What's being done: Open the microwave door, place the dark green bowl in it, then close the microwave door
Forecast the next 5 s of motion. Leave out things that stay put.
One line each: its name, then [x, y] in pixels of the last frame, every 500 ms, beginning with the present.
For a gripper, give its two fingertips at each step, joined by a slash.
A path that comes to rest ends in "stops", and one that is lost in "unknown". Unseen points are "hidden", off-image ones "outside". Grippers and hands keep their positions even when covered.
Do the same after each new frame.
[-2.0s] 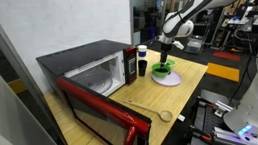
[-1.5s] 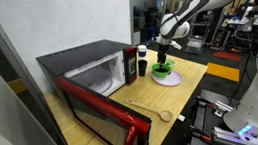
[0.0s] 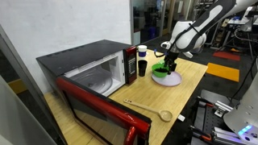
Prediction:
dark green bowl: [161, 70] [161, 70] [161, 70] [161, 70] [161, 70] [160, 70] [158, 68] [158, 65] [159, 64] [161, 64] [163, 63]
gripper: [165, 67]/[169, 74] [162, 68]/[167, 75] [160, 71]/[164, 78] [159, 71]/[163, 78] [159, 73]/[162, 77] [160, 74]/[161, 75] [160, 73]/[160, 73] [160, 70]/[160, 70] [162, 67]/[162, 67] [168, 64]/[168, 64] [172, 64]/[172, 64]

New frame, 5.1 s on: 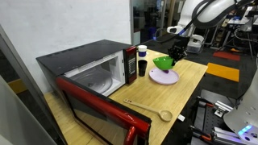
dark green bowl: [164, 63] [163, 70] [159, 73] [152, 78] [144, 85] [136, 92] [129, 96] stops
gripper: [172, 65]/[173, 65] [173, 71]/[174, 71] [170, 75]/[171, 75] [163, 81]/[164, 81] [156, 90]/[156, 90] [148, 98]/[149, 99] [140, 102]/[141, 102] stops

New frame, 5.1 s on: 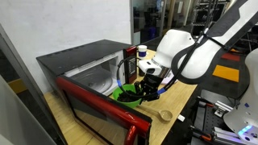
dark green bowl: [128, 96] [127, 96] [121, 94] [113, 93] [110, 94] [108, 90] [106, 86] [105, 83] [105, 81] [105, 82] [101, 84]
gripper: [139, 102]/[140, 103] [139, 102]/[140, 103] [132, 100]/[133, 100] [123, 100]/[123, 101] [118, 102]/[119, 102] [114, 101]/[115, 101] [114, 97]/[115, 97] [114, 89]/[114, 90] [115, 88]/[115, 89] [115, 89]/[115, 90] [111, 92]/[112, 92]

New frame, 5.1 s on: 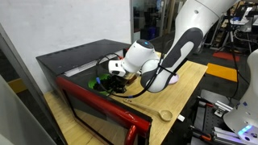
gripper: [110, 92]/[111, 93] [107, 91]/[107, 91] [104, 87]/[109, 93] [101, 82]/[110, 93] [100, 77]/[109, 88] [104, 78]/[116, 90] [112, 84]/[126, 94] [118, 83]/[131, 92] [119, 87]/[132, 95] [120, 93]/[134, 100] [122, 97]/[137, 103]

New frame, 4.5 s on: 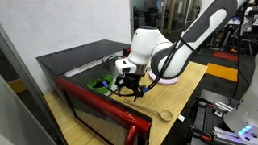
gripper: [120, 93]/[134, 100] [122, 97]/[137, 103] [120, 98]/[134, 104] [117, 101]/[131, 106] [113, 99]/[126, 105] [108, 95]/[121, 102] [107, 93]/[120, 100] [108, 100]/[122, 106] [112, 93]/[127, 99] [120, 81]/[136, 85] [125, 67]/[139, 74]

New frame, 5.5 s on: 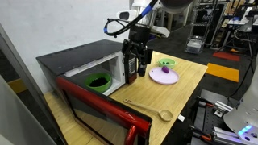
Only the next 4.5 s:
gripper: [126, 64]/[139, 72] [126, 62]/[137, 70] [124, 62]/[135, 71] [116, 62]/[126, 73] [105, 63]/[115, 75] [89, 70]/[101, 85] [75, 86]/[92, 104] [72, 96]/[93, 116] [77, 107]/[100, 127] [81, 112]/[105, 130]

